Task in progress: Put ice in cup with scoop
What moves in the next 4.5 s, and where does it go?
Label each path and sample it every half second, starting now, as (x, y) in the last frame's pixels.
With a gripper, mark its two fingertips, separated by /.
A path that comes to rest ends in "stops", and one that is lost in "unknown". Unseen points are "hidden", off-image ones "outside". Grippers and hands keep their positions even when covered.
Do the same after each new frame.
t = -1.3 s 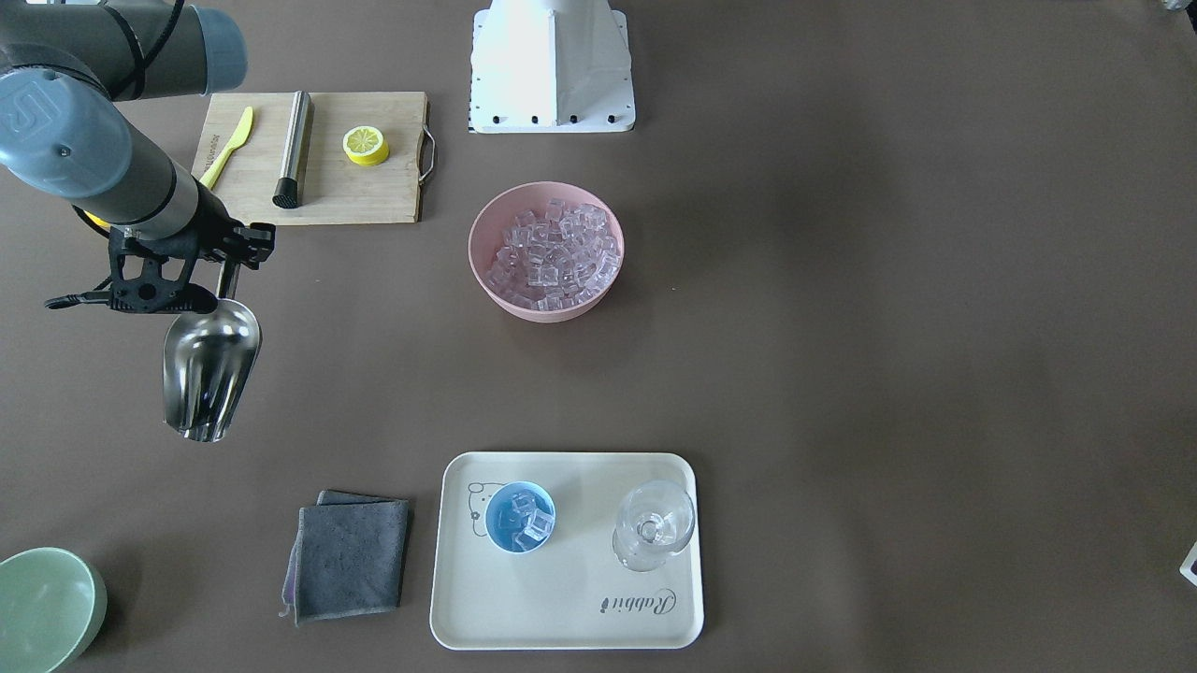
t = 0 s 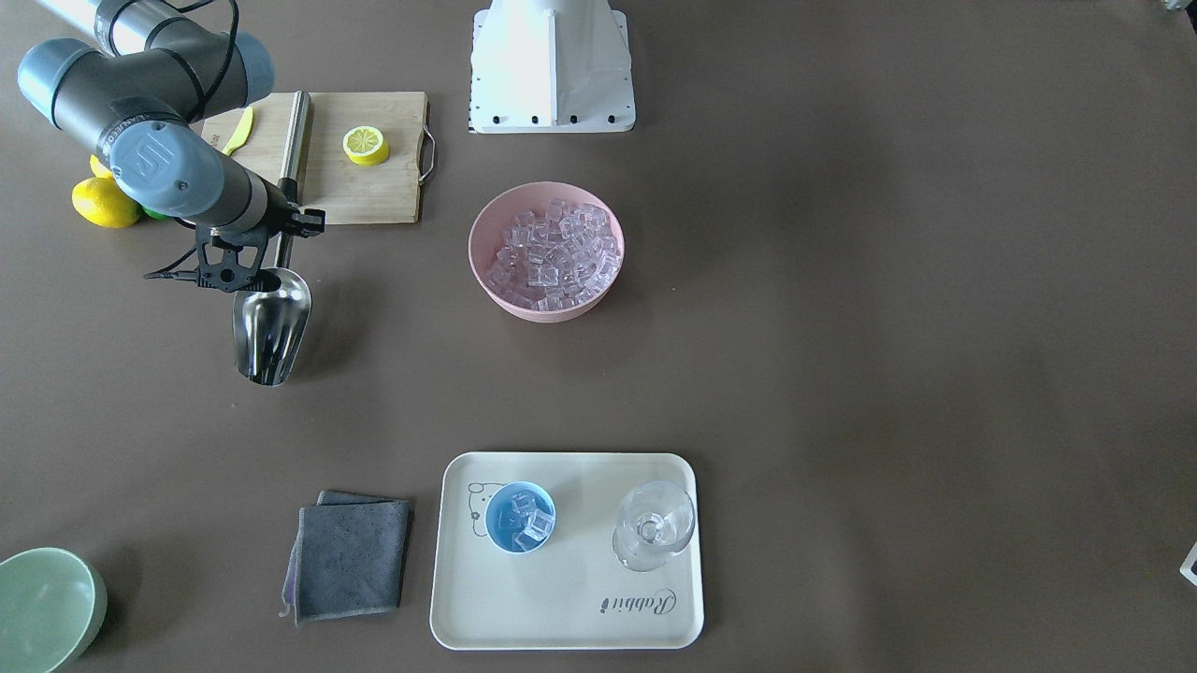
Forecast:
robot's right gripper: (304, 232)/(290, 231) (304, 239)/(289, 239) (325, 240)/(270, 237) (309, 251)/(241, 249) (199, 287)/(119, 287) outside outside outside outside outside

